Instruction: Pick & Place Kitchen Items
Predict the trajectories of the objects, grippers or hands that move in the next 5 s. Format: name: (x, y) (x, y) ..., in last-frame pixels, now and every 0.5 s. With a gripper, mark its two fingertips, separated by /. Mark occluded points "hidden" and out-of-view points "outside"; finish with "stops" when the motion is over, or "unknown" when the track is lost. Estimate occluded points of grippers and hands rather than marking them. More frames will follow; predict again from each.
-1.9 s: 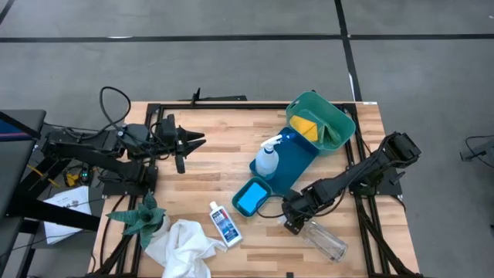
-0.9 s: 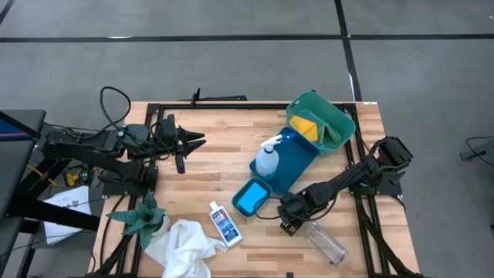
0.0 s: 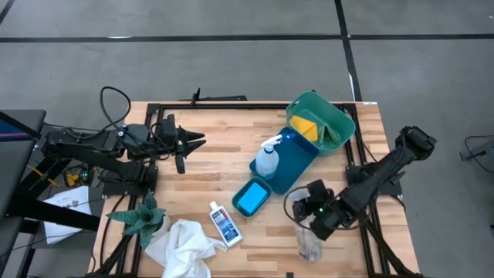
clear spray bottle: (306, 228) (304, 218) (299, 209) (294, 208) (290, 209) stops
robot's left gripper: (205, 136)/(206, 140) (205, 131)/(206, 135) (213, 127)/(215, 131) (218, 122)/(220, 126) (218, 123)/(220, 127) (218, 125)/(220, 129) (218, 125)/(220, 129) (219, 128)/(221, 132) (219, 134)/(220, 139) (216, 129)/(217, 134) (211, 126)/(213, 131)
robot's right gripper: (294, 202)/(299, 200) (292, 194)/(297, 190) (294, 191)/(298, 186) (286, 199)/(290, 193) (283, 200)/(291, 190) (286, 205)/(294, 195) (293, 214)/(300, 202) (315, 216)/(319, 203) (315, 210)/(313, 194) (298, 208)/(294, 195) (292, 212)/(289, 200)

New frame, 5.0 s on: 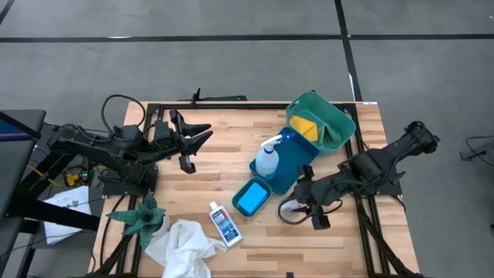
clear spray bottle: (289, 209) (289, 209) (288, 210) (287, 211) (285, 212) (284, 216) (286, 216) (284, 219) (286, 209) (288, 199) (295, 190)
robot's left gripper: (211, 126)/(213, 131) (211, 126)/(213, 131) (212, 127)/(214, 133) (212, 128)/(214, 133) (213, 128)/(214, 134) (217, 140)/(219, 145) (216, 133)/(218, 139) (205, 132)/(206, 138) (195, 138)/(196, 143) (188, 139)/(190, 144) (182, 144)/(183, 149)
robot's right gripper: (292, 212)/(289, 200) (294, 210)/(291, 197) (293, 211)/(290, 199) (291, 208)/(290, 202) (289, 208)/(289, 202) (286, 206)/(288, 201) (288, 201)/(291, 198) (287, 201)/(291, 199) (285, 188)/(289, 186) (288, 176)/(293, 175) (302, 170)/(307, 168)

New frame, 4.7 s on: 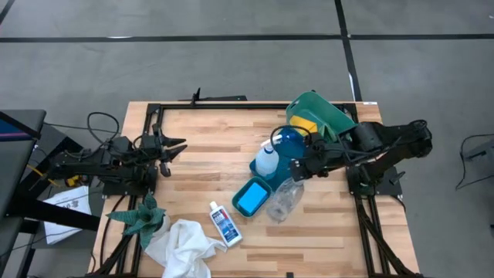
clear spray bottle: (289, 195) (300, 187) (310, 179) (315, 173) (319, 166) (320, 157) (320, 148) (313, 140) (306, 133) (299, 129) (294, 131)
robot's left gripper: (187, 141)/(188, 145) (178, 144)/(179, 149) (178, 140)/(178, 145) (178, 140)/(178, 145) (176, 145)/(175, 149) stops
robot's right gripper: (296, 173)/(300, 172) (306, 168)/(310, 165) (321, 163)/(324, 159) (330, 158)/(332, 153) (330, 152)/(331, 147) (329, 147)/(329, 142) (328, 139)/(328, 133) (321, 134)/(321, 129) (316, 119)/(316, 114) (303, 115)/(303, 111) (296, 115)/(296, 111)

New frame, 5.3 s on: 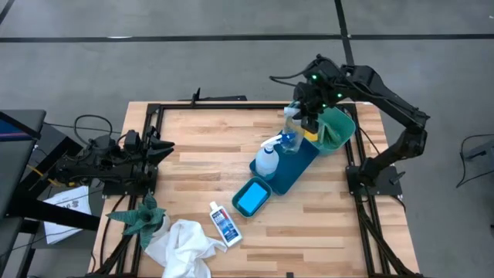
clear spray bottle: (292, 133) (290, 133) (290, 134) (291, 141) (291, 145) (290, 145) (289, 145) (286, 145) (283, 147) stops
robot's right gripper: (292, 117)/(293, 113) (291, 116)/(292, 112) (290, 116)/(292, 112) (288, 125)/(289, 121) (291, 131)/(291, 126) (291, 130)/(290, 125) (290, 129)/(289, 125) (286, 137)/(285, 132) (283, 137)/(283, 132) (280, 137)/(279, 132) (278, 134)/(278, 130)

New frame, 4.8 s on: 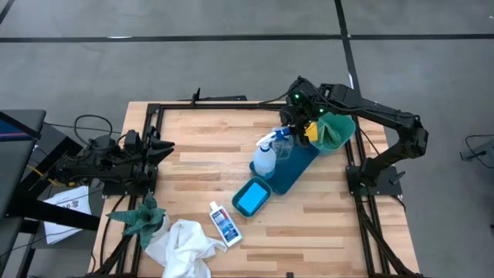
robot's left gripper: (175, 145)/(175, 149) (175, 145)/(175, 149) (175, 145)/(175, 149) (175, 145)/(175, 149) (175, 145)/(175, 149) (175, 145)/(175, 149) (168, 138)/(165, 142) (146, 125)/(142, 129) (207, 125)/(204, 134) (250, 156)/(247, 165) (222, 211)/(222, 222)
robot's right gripper: (280, 134)/(280, 130) (277, 136)/(276, 132) (279, 141)/(279, 131) (290, 134)/(290, 123) (308, 131)/(311, 120) (335, 119)/(341, 111) (348, 117)/(353, 111) stops

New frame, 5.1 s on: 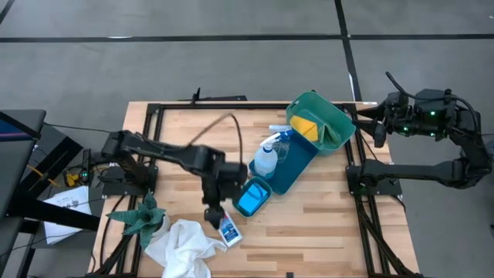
white cloth: (184, 249) (184, 249) (184, 249) (184, 249) (184, 249) (184, 249) (189, 245) (200, 233) (209, 215) (210, 192) (206, 163)
robot's left gripper: (217, 217)/(217, 229) (199, 230)/(201, 244) (196, 228)/(196, 243) (194, 226)/(194, 241) (193, 226)/(193, 239) (194, 233)/(194, 233) (197, 231)/(197, 231) (204, 210)/(204, 210) (199, 203)/(199, 203) (206, 171)/(206, 171) (202, 132)/(202, 132)
robot's right gripper: (350, 121)/(355, 113) (355, 121)/(359, 112) (359, 120)/(363, 111) (359, 120)/(363, 111) (359, 120)/(363, 111) (359, 120)/(363, 111) (360, 116)/(363, 107) (362, 108)/(365, 100) (358, 105)/(358, 96) (339, 109)/(337, 99) (325, 121)/(320, 109)

